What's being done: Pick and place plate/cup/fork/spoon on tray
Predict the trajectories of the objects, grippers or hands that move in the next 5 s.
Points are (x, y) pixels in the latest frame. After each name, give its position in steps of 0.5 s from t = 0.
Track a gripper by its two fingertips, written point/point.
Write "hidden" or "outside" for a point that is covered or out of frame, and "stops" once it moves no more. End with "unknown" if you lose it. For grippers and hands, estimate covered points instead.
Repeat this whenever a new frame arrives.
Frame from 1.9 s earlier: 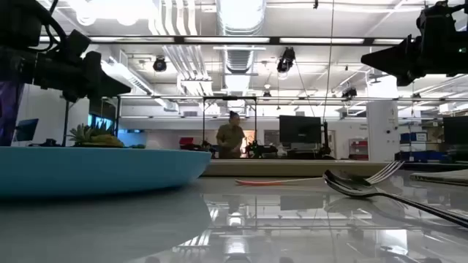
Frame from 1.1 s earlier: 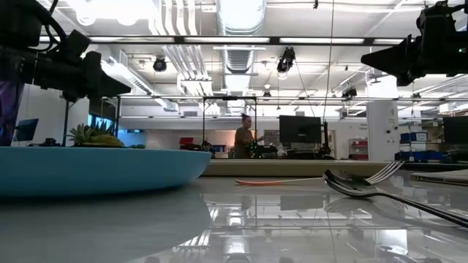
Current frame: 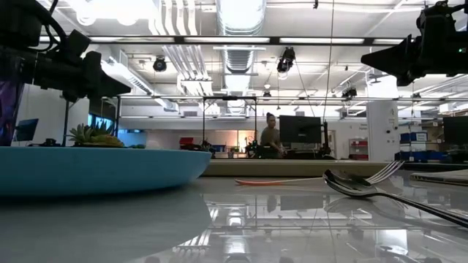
purple plastic cup: (4, 110) (4, 110) (4, 110) (4, 110) (4, 110) (4, 110) (4, 110) (4, 110) (4, 110) (3, 95) (35, 82)
robot's left gripper: (129, 95)/(129, 95) (129, 95)/(129, 95) (132, 80)/(132, 80) (133, 53)/(133, 53) (140, 1)/(140, 1) (161, 20)/(161, 20) outside outside outside outside (3, 29)/(3, 29)
robot's right gripper: (363, 64)/(363, 64) (363, 64)/(363, 64) (363, 64)/(363, 64) (365, 44)/(365, 44) (369, 22)/(369, 22) (367, 28)/(367, 28) (366, 33)/(366, 33) stops

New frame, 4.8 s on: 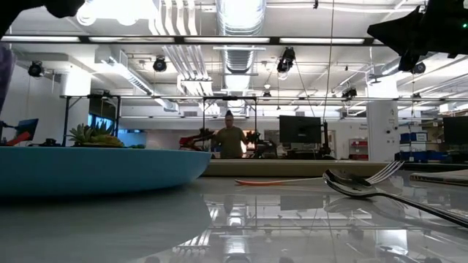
purple plastic cup: (1, 84) (84, 79) (167, 74) (212, 88) (201, 124) (198, 131) (200, 132) (202, 132) (204, 133) stops
robot's left gripper: outside (63, 13)/(63, 13) (189, 0)/(189, 0) (206, 66)/(206, 66) (204, 97)/(204, 97) (202, 104)/(202, 104) (204, 104)/(204, 104) (203, 104)/(206, 105) (203, 104)/(207, 104) (202, 100)/(205, 99) (209, 71)/(211, 70)
robot's right gripper: (366, 34)/(366, 34) (366, 34)/(366, 34) (365, 37)/(365, 37) (365, 41)/(365, 41) stops

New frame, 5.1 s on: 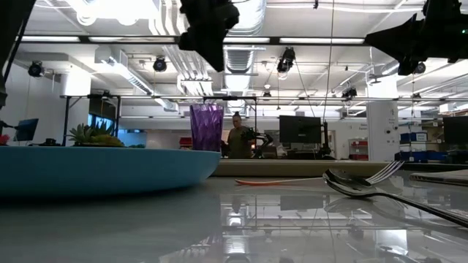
robot's left gripper: (218, 71)/(219, 70) (213, 117)/(213, 117) (208, 133)/(208, 133) (199, 142)/(199, 142) (193, 137)/(193, 137) (180, 94)/(180, 94) (154, 89)/(154, 89) (162, 61)/(162, 61) (156, 70)/(156, 70) (145, 65)/(145, 65) (144, 66)/(144, 66)
robot's right gripper: (365, 43)/(365, 43) (365, 43)/(365, 43) (365, 43)/(365, 43) (365, 43)/(365, 43) (365, 43)/(365, 43) (364, 47)/(364, 47) (366, 17)/(366, 17) (342, 19)/(342, 19) (291, 21)/(291, 21) (247, 44)/(247, 44) (227, 73)/(227, 73)

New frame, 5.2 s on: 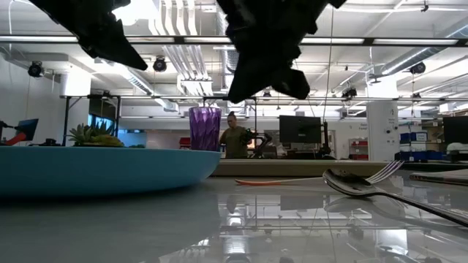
blue plate: (89, 172) (89, 172) (89, 172) (88, 172) (120, 161) (176, 142) (231, 124) (254, 143) (257, 156) stops
robot's right gripper: (230, 97)/(230, 97) (216, 125)/(220, 128) (196, 139)/(213, 149) (192, 161)/(204, 166) (193, 159)/(193, 159) (204, 104)/(204, 105) (269, 114)/(269, 114) (292, 140)/(292, 140) (294, 150)/(294, 150) (293, 149)/(297, 151) (289, 108)/(295, 112)

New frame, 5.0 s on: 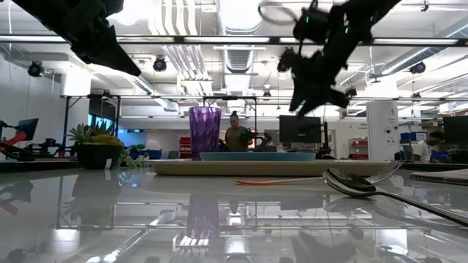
metal spoon: (396, 197) (396, 197) (396, 197) (396, 197) (396, 197) (392, 162) (388, 118) (376, 86) (334, 101) (326, 134) (337, 156)
robot's left gripper: (137, 71)/(137, 71) (141, 66)/(141, 66) (153, 47)/(153, 47) stops
robot's right gripper: (289, 108)/(295, 112) (288, 56)/(292, 63) (305, 65)/(312, 74) (392, 149)/(404, 155) (367, 184)/(390, 188) (369, 197)/(377, 198) (368, 186)/(368, 186) (357, 79)/(357, 79) (313, 95)/(313, 95) (321, 135)/(321, 135) (335, 159)/(335, 159)

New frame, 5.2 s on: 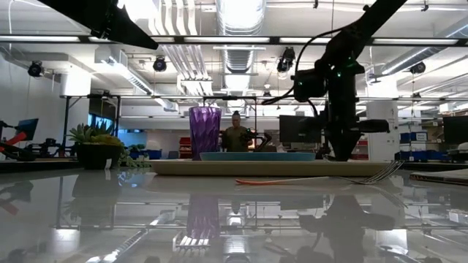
fork with orange handle: (320, 178) (320, 178) (320, 178) (320, 178) (320, 178) (320, 178) (320, 178) (320, 178) (321, 177) (325, 155) (328, 133)
robot's left gripper: (155, 44)/(155, 44) (155, 44)/(155, 44) (155, 44)/(155, 44) (155, 44)/(155, 44) (155, 44)/(155, 44) (155, 44)/(155, 44) (155, 44)/(155, 44) (155, 44)/(155, 44) (155, 44)/(155, 44) (158, 37)/(158, 37) outside
robot's right gripper: (339, 163)/(339, 163) (339, 162)/(341, 162) (329, 143)/(336, 143) (313, 96)/(317, 98) (285, 100)/(288, 104) (334, 155)/(333, 155) (323, 167)/(319, 166) (328, 175)/(321, 172) (327, 188)/(324, 186) (328, 175)/(328, 175) (319, 112)/(319, 112)

